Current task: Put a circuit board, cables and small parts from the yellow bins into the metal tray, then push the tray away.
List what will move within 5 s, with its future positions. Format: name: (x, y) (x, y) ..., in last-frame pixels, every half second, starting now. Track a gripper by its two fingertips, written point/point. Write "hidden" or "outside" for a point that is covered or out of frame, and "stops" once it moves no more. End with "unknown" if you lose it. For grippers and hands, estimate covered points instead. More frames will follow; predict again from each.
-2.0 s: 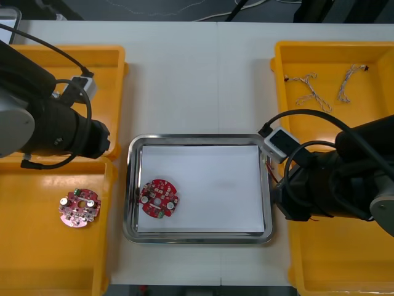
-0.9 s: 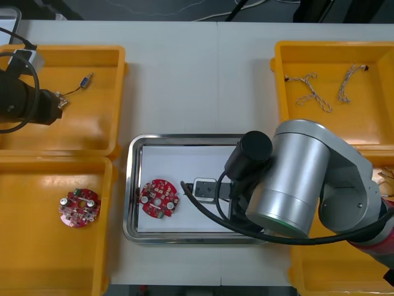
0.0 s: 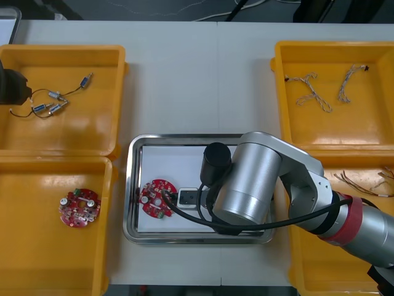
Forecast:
robot's left gripper: (29, 93)/(6, 93) (25, 95)/(3, 91) (23, 95)/(2, 91) (38, 85)/(19, 77) (43, 92)/(27, 82) (45, 98)/(30, 87) (48, 108)/(34, 96) (43, 106)/(30, 93) (42, 106)/(29, 94) (44, 110)/(31, 97) (47, 113)/(35, 99)
robot's right gripper: (222, 211)/(222, 211) (220, 218)/(220, 210) (217, 223)/(218, 202) (232, 201)/(236, 181) (245, 158)/(254, 139) (277, 132)/(289, 116) (320, 118)/(336, 106) (360, 107)/(381, 99) (386, 102)/outside (366, 90)/(390, 85) (353, 83)/(374, 81)

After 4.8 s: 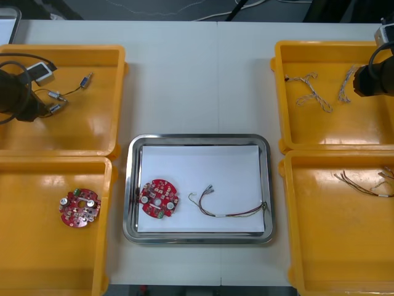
white twisted cable: (350, 82) (350, 82) hidden hidden (345, 97) (345, 102) (342, 109) stops
small blue solenoid with wire: (34, 110) (34, 110) (34, 110) (33, 109) (33, 107) (33, 106) (35, 102) (45, 103) (58, 109) (81, 129) (111, 147)
robot's left gripper: (46, 112)/(34, 99) (47, 113)/(37, 102) (44, 110)/(41, 106) (45, 109)/(41, 105) (44, 108)/(40, 104) (46, 105)/(42, 101) (48, 105)/(44, 101) (56, 92)/(51, 89) (73, 103)/(66, 102) (96, 126)/(90, 124) (123, 138)/(116, 137)
robot's right gripper: (356, 84)/(377, 81) (346, 87)/(366, 86) (335, 98)/(353, 97) (341, 99)/(341, 99) (336, 106)/(336, 106) (339, 120)/(339, 120) (337, 121)/(338, 121) (330, 118)/(349, 118) (331, 119)/(349, 123) stops

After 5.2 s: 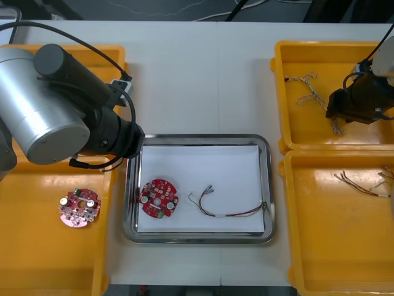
white twisted cable: (340, 111) (342, 111) (345, 106) (357, 100) (368, 96) (364, 100) (352, 106) (340, 111) (337, 114) (312, 126) (281, 141)
small blue solenoid with wire: (120, 154) (137, 171) (143, 173) (147, 167) (151, 165) (153, 165) (155, 165) stops
robot's left gripper: (131, 144)/(125, 143) (146, 162)/(139, 161) (152, 165)/(145, 164) (155, 156)/(149, 156) (157, 156)/(150, 156) (160, 159)/(154, 159) (161, 159)/(155, 159) (168, 158)/(149, 157) (171, 159)/(152, 159) (148, 136)/(127, 134) (116, 107)/(95, 107)
robot's right gripper: (328, 116)/(346, 121) (336, 118)/(336, 118) (339, 112)/(340, 112) (352, 103)/(353, 103) (371, 94)/(371, 94) (364, 106)/(364, 106) (353, 115)/(354, 115) (343, 121)/(344, 121) (338, 122)/(339, 122) (327, 126)/(327, 126) (290, 135)/(290, 135)

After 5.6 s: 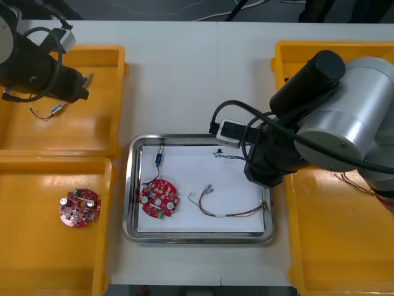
white twisted cable: (245, 158) (236, 161) (230, 163) stops
robot's left gripper: (86, 96)/(68, 92) (72, 100)/(56, 92) (65, 106)/(51, 96) (60, 105)/(46, 95) (56, 107)/(41, 96) (57, 109)/(43, 98) (59, 111)/(45, 101) (62, 113)/(48, 102) (58, 110)/(54, 107) (59, 113)/(55, 110) (67, 117)/(63, 114)
robot's right gripper: (249, 164)/(249, 164) (230, 172)/(230, 172) (235, 169)/(235, 169) (236, 176)/(237, 158) (244, 173)/(245, 153) (258, 153)/(268, 136) (277, 117)/(295, 106) (316, 97)/(339, 91) (354, 102)/(377, 100) (370, 118)/(393, 118) (375, 141)/outside

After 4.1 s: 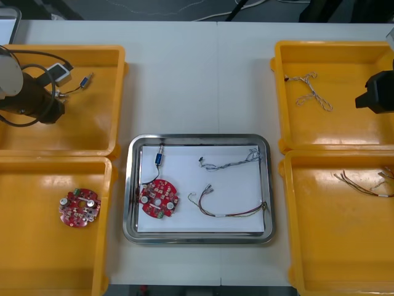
small blue solenoid with wire: (52, 111) (55, 112) (57, 113) (58, 110) (62, 115) (92, 132) (126, 149) (149, 155) hidden hidden hidden
robot's left gripper: (58, 110)/(54, 107) (60, 116)/(56, 113) (66, 116)/(62, 113) (64, 111)/(60, 108) (69, 114)/(64, 112) (100, 128)/(93, 128) (131, 146)/(124, 145) (153, 150)/(146, 149) (173, 154)/(166, 154) (186, 166)/(180, 165) (182, 163)/(176, 162)
robot's right gripper: (358, 105)/(381, 103) (372, 123)/outside (377, 143)/outside (376, 146)/outside (374, 156)/outside (369, 158)/(393, 161) (364, 159)/(388, 162) (361, 160)/(384, 163) (357, 162)/(380, 164) stops

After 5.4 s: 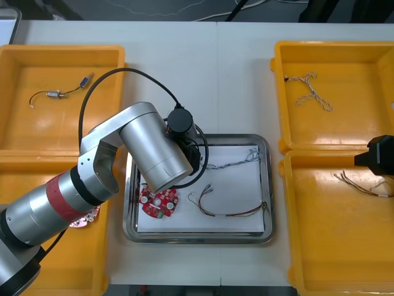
robot's left gripper: (181, 163)/(176, 162) (185, 161)/(169, 160) (189, 163)/(170, 160) (157, 159)/(135, 158) (98, 143)/(73, 144) (51, 154)/(27, 150) (36, 159)/(12, 159) (32, 157)/(7, 157) (34, 153)/(10, 153) stops
robot's right gripper: (356, 163)/(378, 165) (355, 162)/(377, 165) (360, 160)/(382, 163) (356, 158)/(379, 160) (312, 168)/(332, 162) (268, 198)/(285, 184) (245, 218)/(256, 198) (208, 224)/(217, 204) (206, 238)/(210, 215) (201, 245)/(204, 222) (197, 252)/(199, 229)

